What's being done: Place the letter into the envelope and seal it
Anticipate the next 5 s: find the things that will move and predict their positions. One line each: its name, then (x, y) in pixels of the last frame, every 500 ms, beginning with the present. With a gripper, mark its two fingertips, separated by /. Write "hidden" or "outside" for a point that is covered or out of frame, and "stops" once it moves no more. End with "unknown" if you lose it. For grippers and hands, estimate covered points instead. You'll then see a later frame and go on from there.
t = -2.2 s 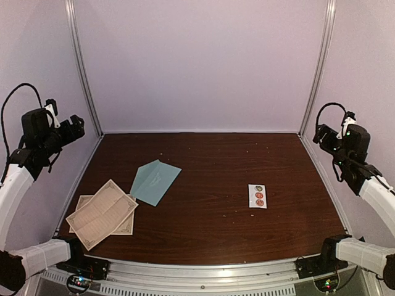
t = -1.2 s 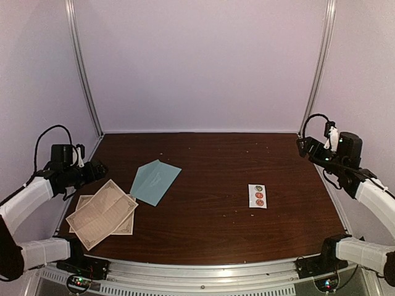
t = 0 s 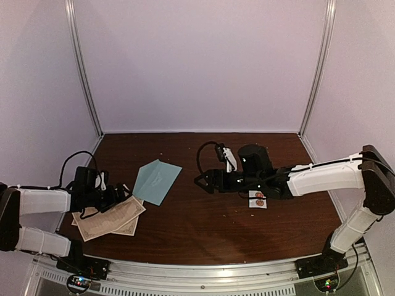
creased beige letter with white back: (109, 215) (124, 221) (130, 223) (131, 223) (131, 223) (132, 222) (133, 224) (147, 198) (178, 155) (202, 166) (196, 173)
flat beige stationery sheet: (108, 213) (125, 221) (132, 224) (132, 224) (132, 224) (132, 224) (134, 224) (137, 224) stops
blue envelope: (156, 182) (163, 183) (165, 183) stops
robot's left gripper: (116, 203)/(131, 194) (139, 212)/(153, 204) (135, 191)/(152, 182) (116, 216)/(134, 207) (119, 214)/(136, 206) (119, 214)/(135, 205) (120, 215)/(136, 206) (108, 166)/(126, 159) (124, 117)/(142, 120) (163, 141)/(173, 155) (170, 145)/(173, 161)
robot's right gripper: (194, 181)/(211, 181) (189, 186)/(204, 188) (185, 201)/(199, 205) (171, 218)/(182, 222) (163, 222)/(172, 226) (159, 221)/(166, 224) (157, 221)/(158, 221) (158, 195)/(158, 195) (205, 152)/(205, 152) (216, 161)/(216, 161) (222, 167)/(222, 167)

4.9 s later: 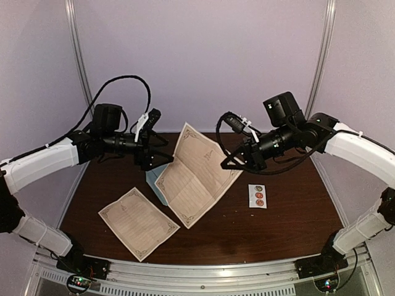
creased beige letter with white back: (196, 175) (194, 170) (194, 168) (190, 162) (182, 174) (182, 183) (182, 189) (183, 185) (187, 177) (187, 182) (188, 184)
robot's left gripper: (168, 143)/(173, 159) (177, 164)/(176, 174) (176, 168)/(176, 168) (174, 160)/(174, 160) (173, 157)/(173, 157) (175, 165)/(175, 165) (177, 171)/(177, 171) (177, 169)/(177, 170) (138, 121)/(144, 132) (165, 139)/(165, 155) (176, 162)/(175, 167)
robot's right gripper: (222, 166)/(222, 166) (223, 161)/(223, 161) (224, 158)/(224, 158) (230, 144)/(234, 138) (230, 125)/(236, 120) (195, 167)/(202, 157) (186, 179)/(189, 171) (184, 180)/(184, 180) (188, 171)/(188, 171) (189, 176)/(189, 176) (191, 183)/(191, 183)

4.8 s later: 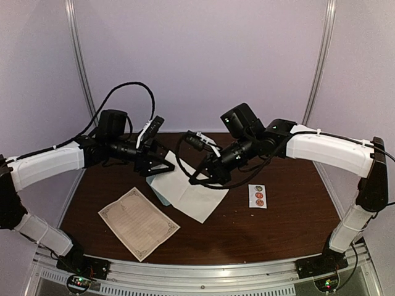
creased beige letter with white back: (189, 187) (186, 178) (184, 169) (183, 162) (183, 161) (187, 158) (202, 154) (204, 161) (195, 168) (189, 171) (188, 173)
robot's left gripper: (176, 157)/(174, 168) (175, 164)/(175, 164) (165, 150)/(165, 150) (159, 143)/(159, 144) (159, 140)/(159, 140) (158, 139)/(158, 139) (153, 129)/(158, 141) (170, 147)/(173, 158) (178, 159)/(178, 164) (180, 164)/(180, 165) (180, 164)/(180, 164)
robot's right gripper: (190, 182)/(190, 182) (191, 182)/(192, 181) (206, 162)/(207, 155) (210, 154)/(208, 149) (203, 157)/(201, 153) (200, 157)/(199, 156) (207, 148)/(207, 148) (208, 154)/(208, 154) (193, 160)/(193, 160) (186, 163)/(186, 163) (188, 164)/(192, 160)

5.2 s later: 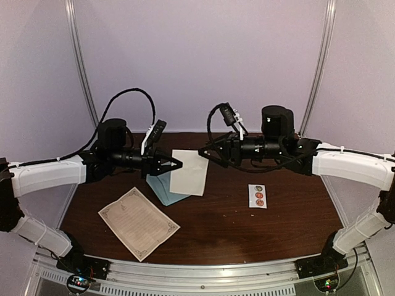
creased beige letter with white back: (189, 173) (197, 188) (201, 199) (202, 192) (202, 166) (199, 128) (196, 125) (197, 136) (198, 157) (200, 183) (199, 184)
robot's left gripper: (182, 165)/(182, 165) (196, 186)/(196, 187) (196, 191)/(196, 191) (197, 188)/(195, 194) (176, 149)/(182, 166) (185, 142)/(183, 151) (185, 140)/(184, 142) (184, 142)/(184, 142) (181, 169)/(181, 169) (182, 189)/(182, 189) (183, 182)/(183, 189)
robot's right gripper: (199, 152)/(207, 145) (198, 167)/(204, 155) (200, 190)/(201, 187) (201, 186)/(201, 186) (210, 147)/(210, 147) (215, 112)/(215, 112) (211, 117)/(211, 117) (211, 131)/(218, 125) (212, 131)/(227, 121) (195, 178)/(203, 168) (198, 175)/(198, 175)

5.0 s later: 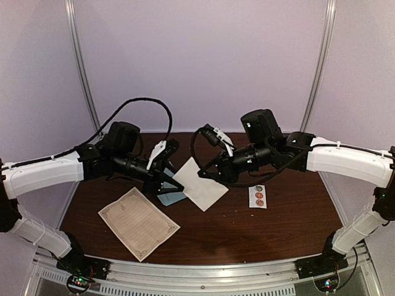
creased beige letter with white back: (199, 184) (200, 157) (194, 147) (188, 146) (157, 133) (130, 133) (130, 137) (131, 139) (131, 140) (141, 146) (158, 158)
blue envelope: (168, 183) (168, 183) (168, 183) (168, 183) (168, 183) (168, 183) (168, 183) (178, 190) (192, 198) (198, 202) (198, 202)
robot's left gripper: (183, 180)/(183, 189) (175, 149)/(180, 165) (184, 148)/(184, 155) (183, 150)/(183, 150) (142, 129)/(142, 129) (125, 134)/(125, 134) (126, 138)/(127, 138) (126, 138)/(127, 138) (127, 139)/(127, 139) (129, 141)/(129, 141) (151, 155)/(152, 155)
robot's right gripper: (199, 174)/(199, 174) (208, 145)/(208, 145) (201, 139)/(201, 139) (200, 141)/(202, 138) (195, 144)/(209, 141) (176, 174)/(186, 171) (171, 190)/(181, 187) (177, 191)/(187, 189) (198, 205)/(208, 206) (201, 206)/(212, 209) (220, 186)/(231, 188)

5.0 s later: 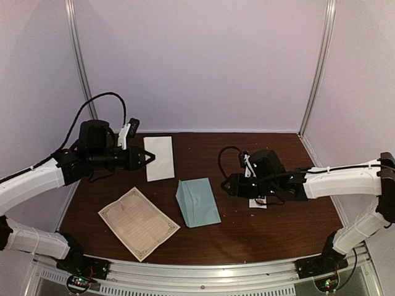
creased beige letter with white back: (159, 158) (179, 187) (179, 196) (178, 201) (178, 204) (179, 205) (179, 206) (181, 206) (184, 205) (189, 204) (188, 204)
robot's left gripper: (154, 157)/(154, 157) (175, 185)/(175, 185) (175, 191)/(175, 191) (172, 199)/(172, 198) (172, 202)/(172, 202) (172, 204)/(172, 204) (172, 205)/(172, 205) (174, 205)/(174, 205) (181, 203)/(181, 203) (185, 203)/(185, 203) (179, 198)/(187, 197)
robot's right gripper: (221, 186)/(232, 188) (223, 187)/(233, 189) (222, 192)/(231, 194) (216, 201)/(226, 203) (212, 206)/(221, 207) (209, 207)/(217, 209) (206, 208)/(214, 210) (205, 209)/(212, 210) (202, 209)/(210, 210) (201, 209)/(209, 210) (209, 196)/(219, 197)

